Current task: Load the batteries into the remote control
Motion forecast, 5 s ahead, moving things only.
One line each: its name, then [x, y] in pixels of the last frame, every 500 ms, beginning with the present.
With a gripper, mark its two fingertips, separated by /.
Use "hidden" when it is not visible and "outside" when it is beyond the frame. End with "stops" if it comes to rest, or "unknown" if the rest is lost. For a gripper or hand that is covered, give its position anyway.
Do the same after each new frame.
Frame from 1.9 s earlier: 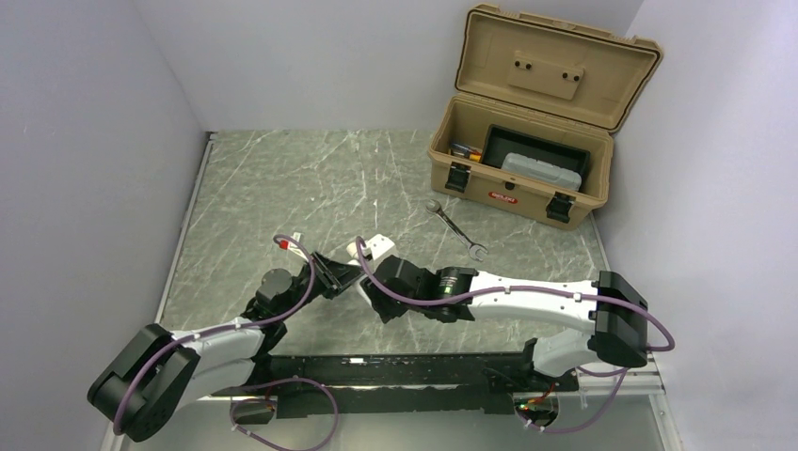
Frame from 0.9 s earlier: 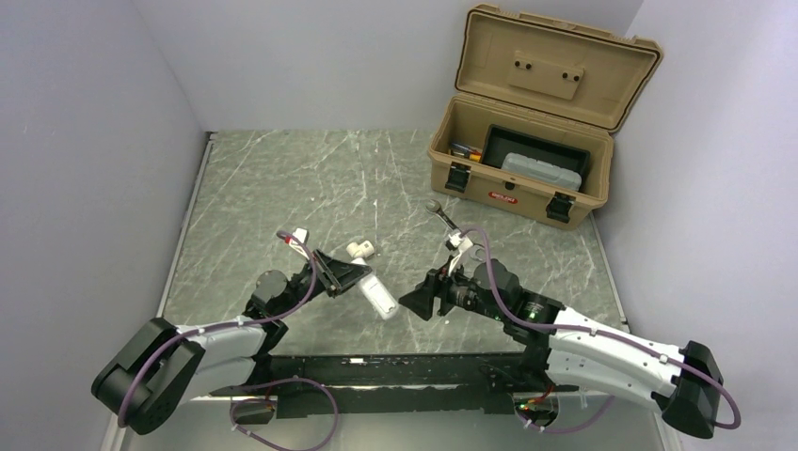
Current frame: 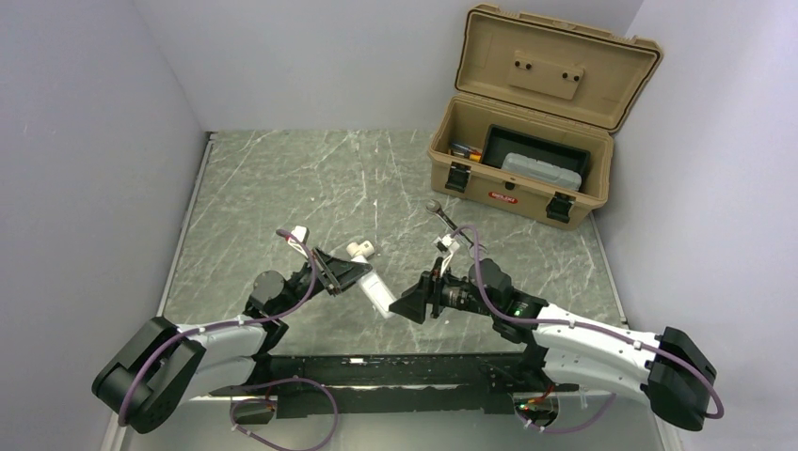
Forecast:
robot's right gripper: [390, 305]/[401, 294] [388, 303]/[395, 296] [387, 303]/[397, 293] [386, 295]/[398, 285] [380, 295]/[390, 287] [379, 294]/[386, 287] [378, 297]/[388, 287] [379, 304]/[386, 295] [380, 306]/[383, 302] [376, 306]/[384, 297] [379, 302]/[385, 295]

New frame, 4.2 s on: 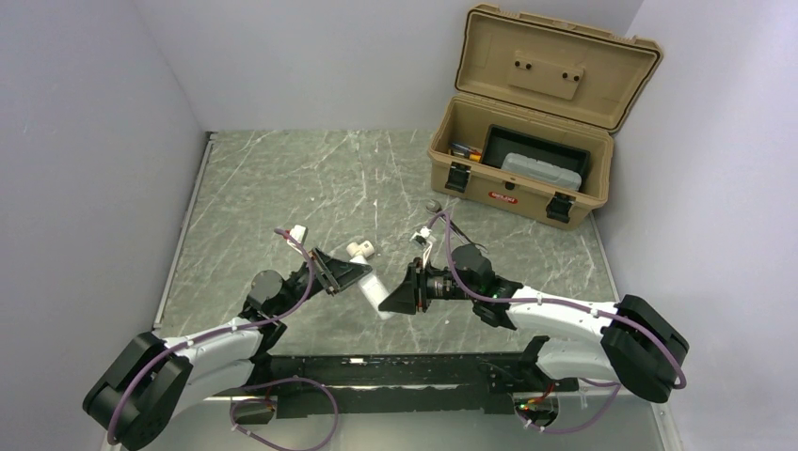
white remote control: [372, 288] [372, 288] [371, 288] [371, 288] [369, 288] [370, 288] [370, 290] [371, 291] [368, 292] [360, 292] [354, 294]
white battery cover: [377, 295] [377, 295] [376, 295] [376, 295] [374, 295] [377, 299] [392, 340] [398, 347] stops
robot's left gripper: [370, 267]/[371, 266] [370, 267]/[371, 266] [370, 267]/[371, 266] [369, 266]/[370, 265] [369, 267]/[371, 264] [370, 266]/[371, 265] [370, 266]/[371, 265] [371, 267]/[371, 265] [369, 267]/[370, 266] [355, 267]/[356, 265] [351, 269]/[352, 267]
robot's right gripper: [379, 306]/[383, 302] [376, 304]/[384, 295] [380, 301]/[384, 296] [378, 300]/[382, 297] [378, 298]/[381, 296] [378, 299]/[380, 297] [374, 300]/[380, 295] [377, 299]/[385, 291] [400, 289]/[412, 277] [410, 325]/[418, 313] [396, 338]/[401, 321]

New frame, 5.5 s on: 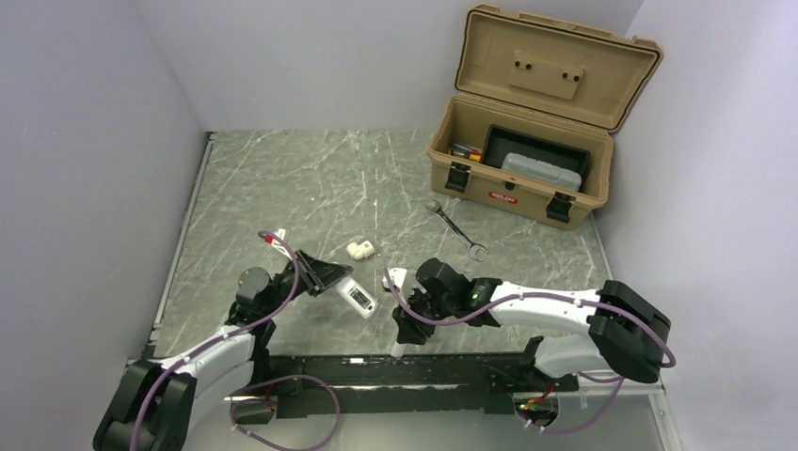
white remote control: [353, 294] [353, 294] [353, 294] [351, 285] [347, 275] [344, 268] stops
white battery cover: [399, 346] [399, 346] [396, 346] [392, 310] [382, 281] [364, 265] [352, 262] [350, 265] stops
robot's left gripper: [350, 268]/[351, 267] [349, 268]/[351, 267] [349, 268]/[350, 267] [348, 267]/[350, 266] [333, 245]/[333, 243] stops
robot's right gripper: [398, 341]/[401, 328] [397, 343]/[398, 337] [395, 342]/[395, 342] [394, 308]/[394, 307] [398, 274]/[398, 274] [381, 258]/[382, 258] [364, 260]/[364, 260] [364, 263]/[364, 264] [368, 267]/[369, 267] stops

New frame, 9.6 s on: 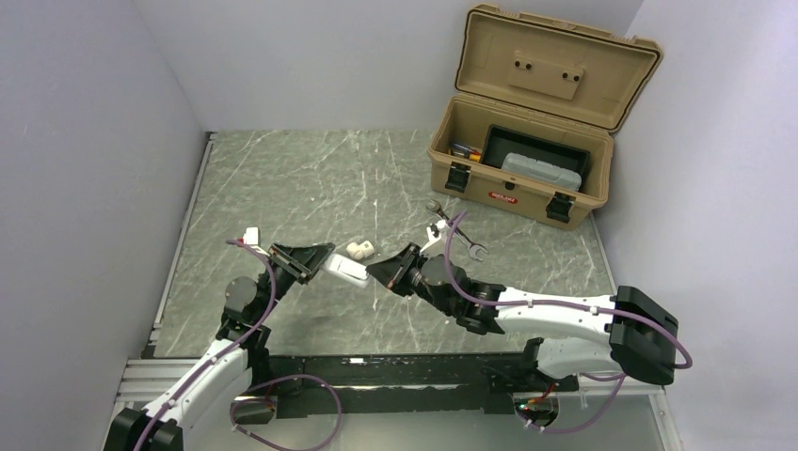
white remote control: [343, 268] [343, 268] [343, 268] [344, 268] [344, 268] [344, 269] [346, 273] [349, 280] [353, 289] stops
white battery cover: [353, 269] [352, 269] [351, 269] [351, 269] [351, 270] [352, 271] [353, 276] [356, 283] [359, 293] stops
robot's left gripper: [332, 245]/[332, 243] [332, 245]/[332, 243] [332, 245]/[332, 243] [332, 245]/[332, 243] [333, 245]/[333, 243] [333, 246]/[333, 243] [333, 245]/[333, 243] [337, 251]/[337, 248] [350, 268]/[350, 265] stops
robot's right gripper: [368, 266]/[369, 267] [365, 266]/[368, 267] [364, 264]/[368, 267] [363, 265]/[368, 267] [364, 266]/[369, 269] [363, 266]/[370, 270] [366, 268]/[374, 271] [390, 256]/[409, 257] [378, 281]/[389, 275] [367, 302]/[377, 296] [362, 297]/[366, 295]

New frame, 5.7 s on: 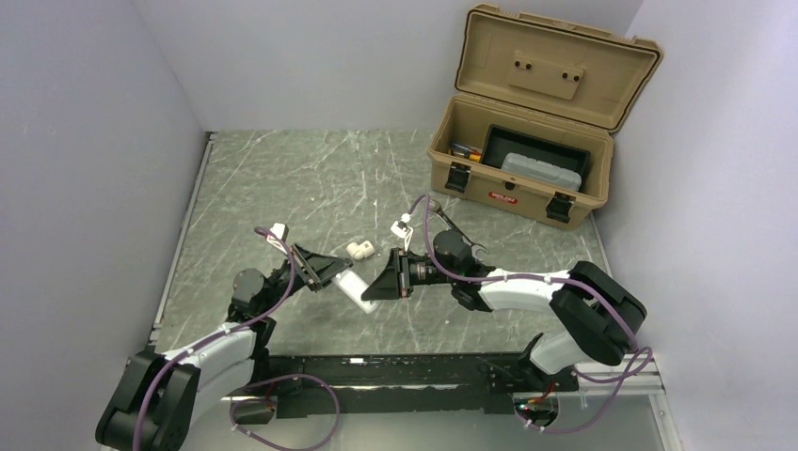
white remote control: [353, 288] [351, 288] [378, 279] [408, 272] [422, 280] [424, 286] [422, 289] stops
robot's left gripper: [351, 262]/[351, 259] [352, 265]/[351, 256] [349, 268]/[350, 257] [342, 266]/[347, 255] [328, 258]/[337, 248] [292, 243]/[303, 229] [290, 245]/[299, 231] [291, 247]/[300, 234] [291, 252]/[300, 239] [287, 259]/[303, 246] [285, 265]/[310, 255]
robot's right gripper: [361, 297]/[363, 296] [361, 296]/[363, 294] [371, 292]/[374, 290] [413, 284]/[420, 283] [430, 296]/[438, 294] [425, 302]/[432, 298] [424, 306]/[433, 301] [414, 309]/[430, 299] [388, 314]/[411, 304] [412, 284]/[438, 281] [449, 273]/[481, 279]

